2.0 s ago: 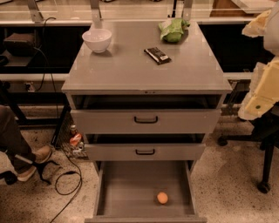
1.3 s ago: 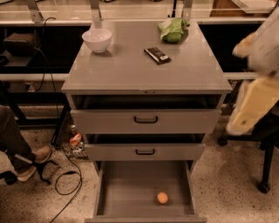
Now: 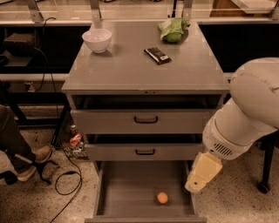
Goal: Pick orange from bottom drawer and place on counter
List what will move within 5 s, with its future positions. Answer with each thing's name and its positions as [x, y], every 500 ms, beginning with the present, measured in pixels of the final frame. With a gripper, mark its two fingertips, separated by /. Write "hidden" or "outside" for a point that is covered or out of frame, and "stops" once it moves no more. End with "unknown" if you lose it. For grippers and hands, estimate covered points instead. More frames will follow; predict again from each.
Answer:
robot gripper with yellow fingers: [188, 189]/[210, 140] [176, 186]/[201, 149] [164, 183]/[192, 158] [153, 183]/[185, 169] [149, 182]/[185, 171] [146, 181]/[183, 174] [141, 178]/[177, 180] [141, 188]/[175, 196] [142, 193]/[174, 202] [143, 194]/[174, 203] [144, 194]/[176, 203]

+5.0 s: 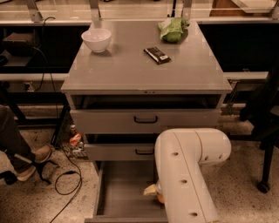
orange: [163, 198] [163, 198] [163, 198] [162, 197] [161, 193] [162, 187] [161, 182] [161, 181] [163, 178] [166, 172] [169, 165]
robot gripper with yellow fingers: [144, 194]/[176, 203] [147, 197]/[177, 206] [151, 199]/[173, 204] [155, 198]/[168, 201] [153, 194]/[167, 197] [155, 189]/[166, 190] [154, 184]/[163, 183] [154, 184]/[161, 179] [156, 181]/[161, 175] [158, 176]/[164, 168] [160, 171]/[167, 161]

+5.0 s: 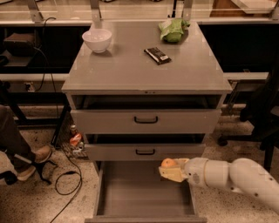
orange: [169, 165] [174, 162] [179, 150] [187, 128] [196, 99] [193, 96] [185, 83] [176, 73] [167, 65] [163, 64] [160, 63]
robot gripper with yellow fingers: [160, 171]/[167, 161] [164, 168]/[172, 157] [169, 155]/[178, 144] [176, 133]/[187, 121] [183, 105]/[196, 90] [181, 102]/[193, 88] [173, 89]/[185, 76] [165, 79]/[176, 66] [157, 71]/[167, 59] [153, 69]/[163, 58] [150, 68]/[159, 57]

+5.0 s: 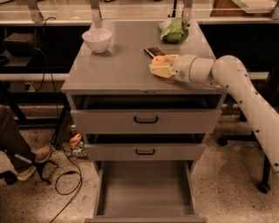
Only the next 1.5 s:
orange: [160, 63] [158, 65] [157, 67] [156, 68]
robot gripper with yellow fingers: [150, 68]/[159, 57] [146, 77]/[167, 55] [148, 77]/[175, 53] [153, 74]/[182, 52]

